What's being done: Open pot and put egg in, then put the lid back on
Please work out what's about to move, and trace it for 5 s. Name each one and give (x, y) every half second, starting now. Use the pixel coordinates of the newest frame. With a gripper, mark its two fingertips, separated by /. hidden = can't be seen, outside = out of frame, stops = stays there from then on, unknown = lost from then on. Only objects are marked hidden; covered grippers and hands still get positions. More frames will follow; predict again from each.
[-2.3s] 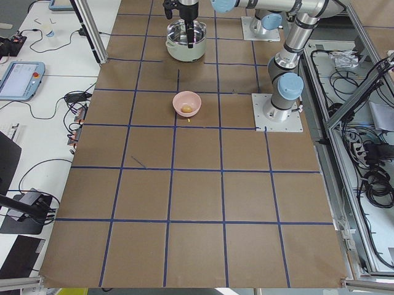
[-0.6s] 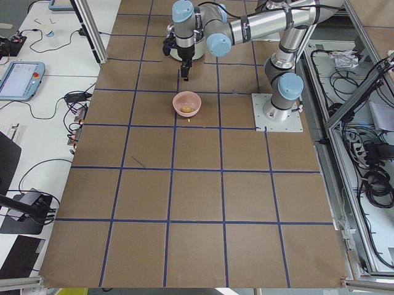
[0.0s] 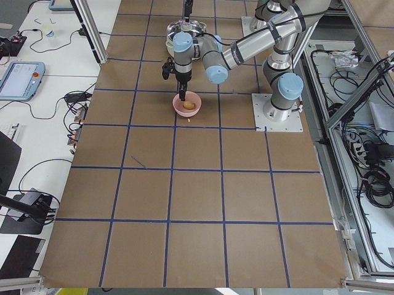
glass pot lid: (187, 30) (187, 30) (187, 30) (187, 30) (187, 30) (187, 30) (183, 22) (179, 14) (176, 8) (175, 5) (175, 1)
robot's left gripper: (183, 99)/(185, 87) (185, 105)/(186, 93) (187, 106)/(186, 94) (187, 107)/(187, 95) (187, 108)/(187, 96) (187, 109)/(187, 96) (186, 110)/(186, 98) (185, 112)/(186, 100) stops
robot's right gripper: (187, 22)/(189, 13) (188, 27)/(190, 19) (187, 29)/(189, 21) (187, 31)/(189, 23) (186, 29)/(187, 21) (186, 29)/(187, 22) (186, 29)/(187, 24) (180, 20)/(181, 15) outside outside outside

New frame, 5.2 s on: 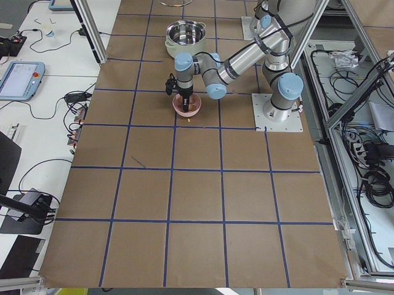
brown egg: (188, 107) (189, 107) (184, 99) (179, 89) (179, 73) (180, 56) (181, 38) (179, 34) (177, 35) (175, 37) hidden
robot's left gripper: (187, 112)/(187, 102) (187, 111)/(188, 104) (186, 110)/(186, 104) (178, 96)/(179, 90) (170, 70)/(171, 64) (177, 49)/(176, 44) (181, 39)/(181, 34) (179, 37)/(178, 31) (177, 39)/(175, 33) (175, 41)/(174, 36) (175, 43)/(173, 37)

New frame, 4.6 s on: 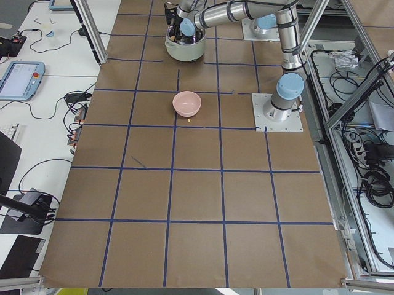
glass pot lid: hidden hidden hidden hidden (183, 14) (184, 20) (184, 26) stops
robot's left gripper: (175, 42)/(173, 37) (175, 42)/(173, 33) (176, 38)/(173, 27) (177, 41)/(175, 30) (187, 48)/(187, 36) (190, 47)/(190, 35) stops
robot's right gripper: outside outside outside outside (182, 9)/(185, 6) (183, 18)/(186, 15) (184, 26)/(186, 22) stops

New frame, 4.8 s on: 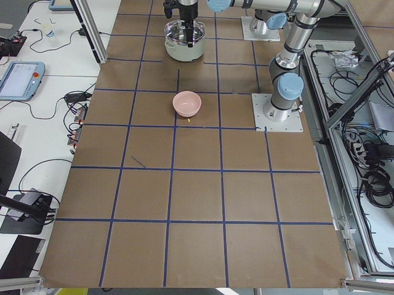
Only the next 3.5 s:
robot's right gripper: (183, 26)/(185, 23) (183, 27)/(185, 23) (182, 24)/(184, 21) (182, 24)/(184, 20) (182, 24)/(185, 20) (182, 24)/(186, 17) (177, 12)/(181, 5) outside

